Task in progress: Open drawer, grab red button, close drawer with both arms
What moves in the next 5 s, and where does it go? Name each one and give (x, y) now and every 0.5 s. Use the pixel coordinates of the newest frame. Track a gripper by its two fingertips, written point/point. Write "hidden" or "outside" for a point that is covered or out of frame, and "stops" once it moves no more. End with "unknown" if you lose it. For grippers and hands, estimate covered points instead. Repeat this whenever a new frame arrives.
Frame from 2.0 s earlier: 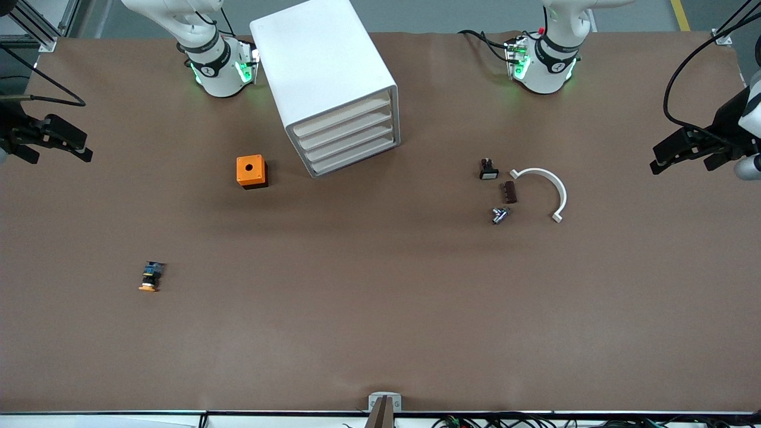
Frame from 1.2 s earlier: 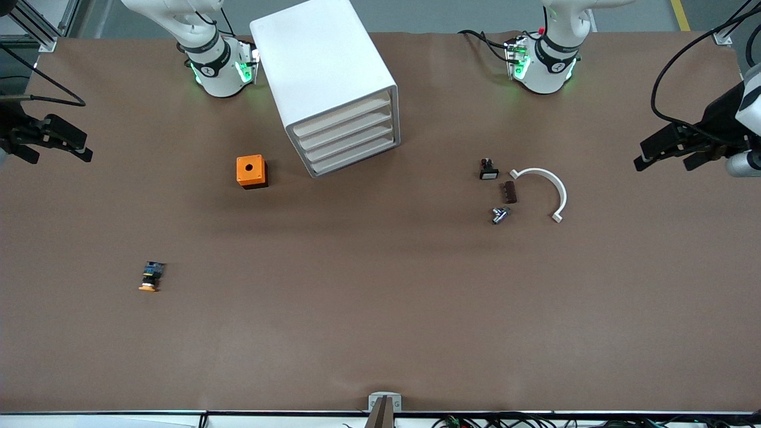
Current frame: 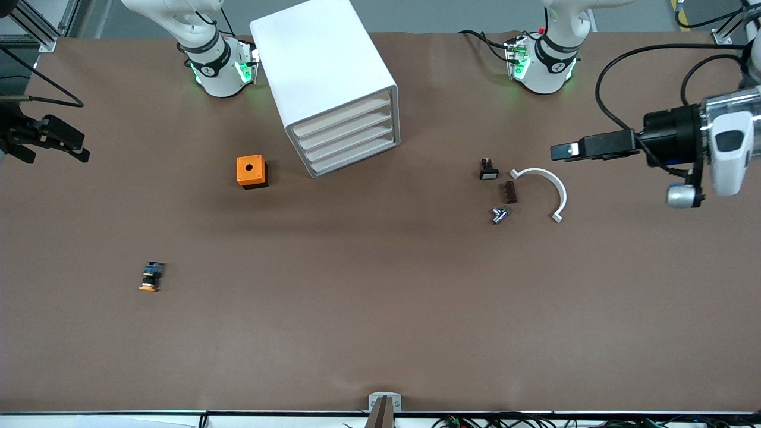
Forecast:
robot's left gripper: (549, 154)/(561, 155) (483, 156)/(496, 146) (395, 167)/(418, 143) (369, 199)/(387, 166) (377, 196)/(387, 163) (387, 175)/(392, 147) (385, 150)/(386, 128) (384, 126)/(384, 114) (381, 123)/(382, 111) (378, 128)/(378, 117) (373, 123)/(373, 112)

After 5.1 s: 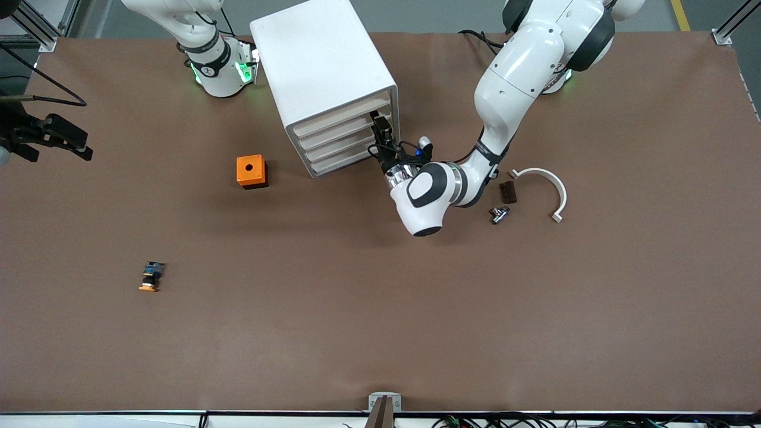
white drawer: (329, 92) (329, 92) (329, 92) (331, 96) (336, 108) (345, 125) (352, 142) (356, 153) stops
red push button: hidden hidden hidden hidden (361, 117) (368, 132) (376, 148) (382, 158) stops
robot's left gripper: (373, 122)/(372, 111) (369, 113)/(369, 107) (369, 111)/(369, 110) (370, 114)/(370, 112) (375, 126)/(374, 125) (382, 144)/(382, 143) (390, 162)/(389, 161) (396, 172)/(396, 169) (399, 184)/(399, 170) (401, 202)/(410, 176) (408, 222)/(423, 191)
robot's right gripper: (39, 157)/(89, 156) (39, 157)/(89, 156) (39, 157)/(89, 156) (39, 157)/(89, 156) (41, 158)/(90, 157) (75, 199)/(119, 197) (121, 197)/(160, 206) (221, 170)/(255, 190) (297, 153)/(324, 177) (334, 150)/(357, 175) (363, 150)/(383, 174)

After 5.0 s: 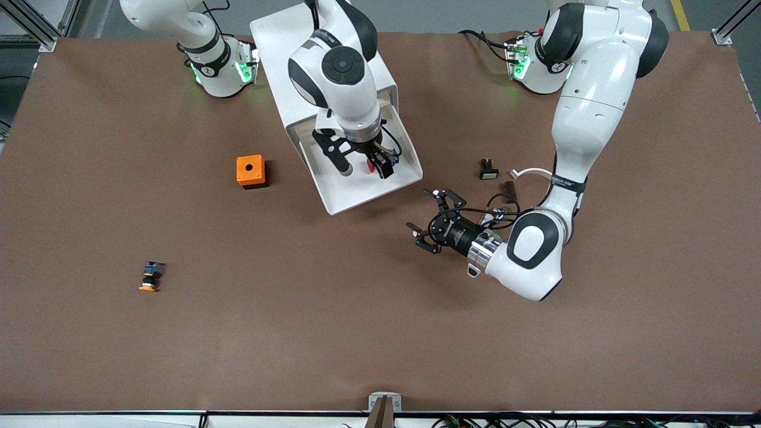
white drawer: (357, 155) (357, 155) (357, 155) (357, 155) (357, 155) (357, 155) (357, 155) (357, 155) (356, 154) (348, 135) (340, 116)
red push button: (383, 159) (383, 159) (383, 160) (381, 163) (332, 189) (245, 233) (175, 265) (178, 277) (170, 282) (176, 281) (182, 281)
robot's left gripper: (408, 222)/(423, 191) (415, 237)/(434, 207) (430, 255)/(451, 227) (438, 268)/(460, 242) (432, 266)/(457, 242) (418, 255)/(446, 236) (396, 240)/(426, 223) (372, 221)/(403, 208) (362, 208)/(392, 195) (350, 195)/(380, 182) (336, 175)/(365, 161)
robot's right gripper: (363, 150)/(383, 174) (376, 146)/(394, 170) (380, 150)/(393, 168) (385, 155)/(393, 166) (342, 176)/(354, 186) (238, 224)/(253, 230) (170, 256)/(185, 259) (173, 270)/(187, 273) (165, 276)/(178, 278) (170, 277)/(183, 278) (177, 275)/(189, 277)

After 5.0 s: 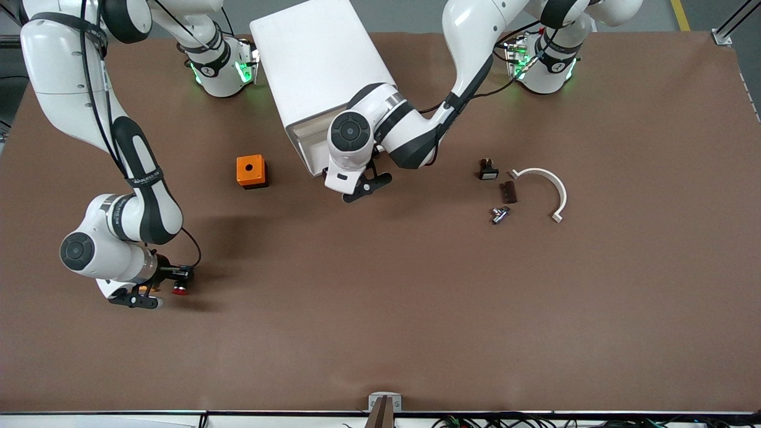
white drawer: (340, 117) (337, 108) (333, 100) (330, 92) stops
red push button: (182, 281) (186, 277) (190, 273) (194, 269) (187, 274) stops
robot's left gripper: (336, 176)/(365, 161) (328, 159)/(356, 144) (326, 153)/(353, 136) (326, 153)/(352, 136) (333, 170)/(360, 152) (365, 186)/(397, 167) (452, 167)/(491, 153) (525, 159)/(570, 152) (586, 152)/(630, 151) (613, 152)/(655, 152) (634, 150)/(677, 151)
robot's right gripper: (177, 275)/(189, 277) (178, 275)/(191, 277) (181, 274)/(193, 276) (189, 263)/(201, 264) (182, 270)/(195, 271) (176, 271)/(189, 273) (178, 269)/(190, 271) (166, 269)/(195, 273) (152, 261)/(183, 264) (123, 229)/(158, 231) (88, 189)/(129, 191)

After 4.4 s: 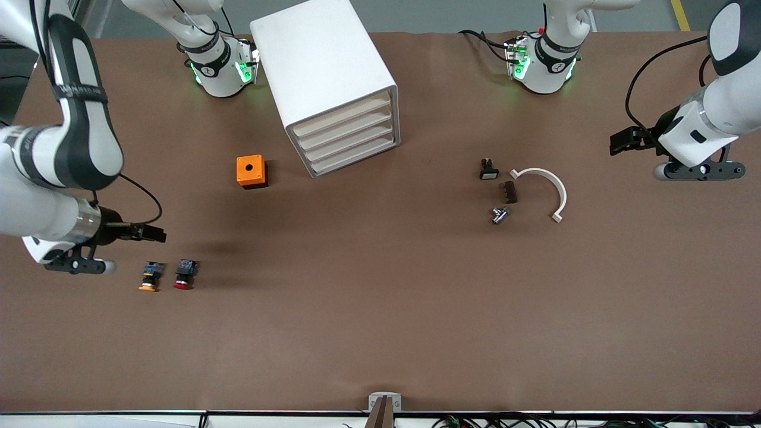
robot's left gripper: (612, 151)/(654, 151) (632, 150)/(675, 151) (646, 151)/(690, 151) (667, 150)/(716, 151) (665, 167)/(717, 169) (665, 178)/(718, 181) (661, 175)/(714, 179) (648, 169)/(701, 171) stops
robot's right gripper: (128, 236)/(163, 238) (92, 194)/(132, 196) (75, 183)/(117, 185) (60, 178)/(104, 180) (55, 163)/(100, 165) (61, 159)/(107, 158) (55, 160)/(102, 160) (49, 162)/(96, 162) (49, 157)/(98, 158) (58, 150)/(106, 149) (60, 146)/(107, 146)

